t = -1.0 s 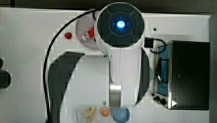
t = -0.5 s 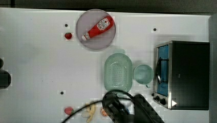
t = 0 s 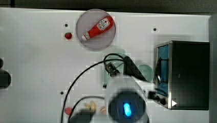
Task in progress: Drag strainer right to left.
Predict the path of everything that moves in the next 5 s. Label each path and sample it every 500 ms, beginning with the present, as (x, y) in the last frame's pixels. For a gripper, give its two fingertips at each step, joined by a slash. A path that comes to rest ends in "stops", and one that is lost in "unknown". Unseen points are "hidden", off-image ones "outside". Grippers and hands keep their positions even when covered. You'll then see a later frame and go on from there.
green oval strainer: (118, 73) (118, 73) (118, 73) (117, 73) (112, 73) (105, 73) (93, 71) (85, 70) (78, 71) (71, 68) (59, 69)
gripper: (126, 88)/(113, 71) (118, 92)/(113, 77) (113, 77)/(111, 63) (108, 82)/(107, 69) (100, 82)/(99, 68) (95, 83)/(95, 70) (82, 77)/(82, 63) (75, 81)/(74, 68) (67, 78)/(68, 64) (60, 75)/(61, 62) (47, 75)/(48, 62)

